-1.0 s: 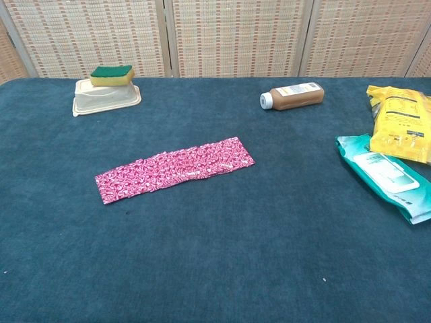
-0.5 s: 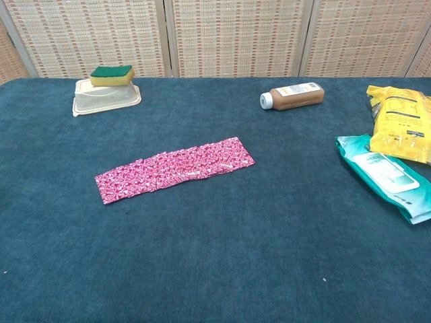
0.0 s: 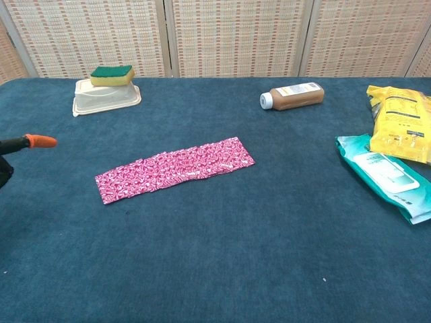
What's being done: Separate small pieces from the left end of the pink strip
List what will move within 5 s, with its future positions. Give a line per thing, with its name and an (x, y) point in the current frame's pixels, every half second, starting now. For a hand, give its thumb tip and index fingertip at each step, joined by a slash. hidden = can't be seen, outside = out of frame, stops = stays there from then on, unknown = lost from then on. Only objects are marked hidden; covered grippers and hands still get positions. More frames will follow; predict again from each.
pink patterned packet: (113, 186) (113, 186) (109, 184) (95, 185) (72, 191) (62, 195) (55, 196) (15, 205) (7, 214) stops
robot hand with orange fingertip: (4, 161)/(56, 143) (67, 190)/(118, 174) (73, 196)/(119, 179) (62, 200)/(106, 183) (23, 208)/(70, 192) (10, 210)/(59, 192) (6, 209)/(54, 196) (0, 221)/(13, 206) (40, 182)/(86, 161) (78, 192)/(120, 173) (76, 199)/(119, 179)

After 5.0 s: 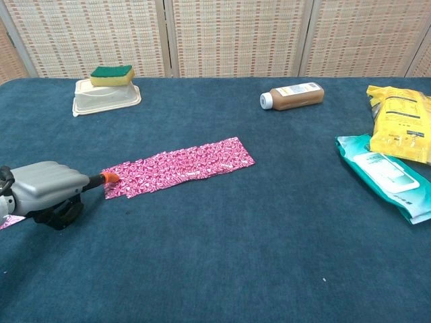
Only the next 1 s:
pink patterned packet: (119, 180) (79, 170) (42, 168)
robot hand with orange fingertip: (76, 199)/(119, 179) (38, 190)/(79, 170) (5, 177)/(43, 163)

